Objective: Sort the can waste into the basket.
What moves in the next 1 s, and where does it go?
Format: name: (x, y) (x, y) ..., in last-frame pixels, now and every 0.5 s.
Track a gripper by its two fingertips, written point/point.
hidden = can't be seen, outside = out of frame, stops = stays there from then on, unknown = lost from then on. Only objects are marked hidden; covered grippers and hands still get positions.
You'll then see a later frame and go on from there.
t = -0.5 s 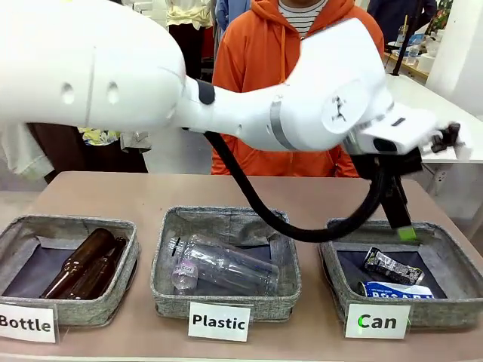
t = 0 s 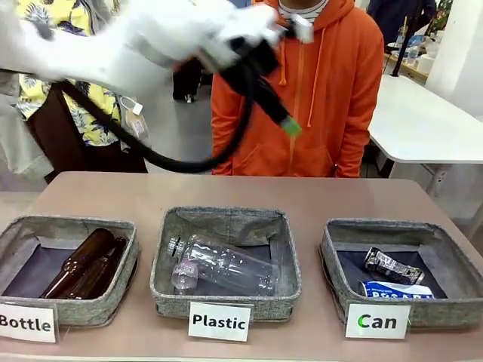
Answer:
robot's left gripper: (303, 139)/(294, 120) (148, 115)/(145, 111) (67, 151)/(89, 169)
robot's right gripper: outside (414, 187)/(400, 152) (389, 170)/(385, 132)

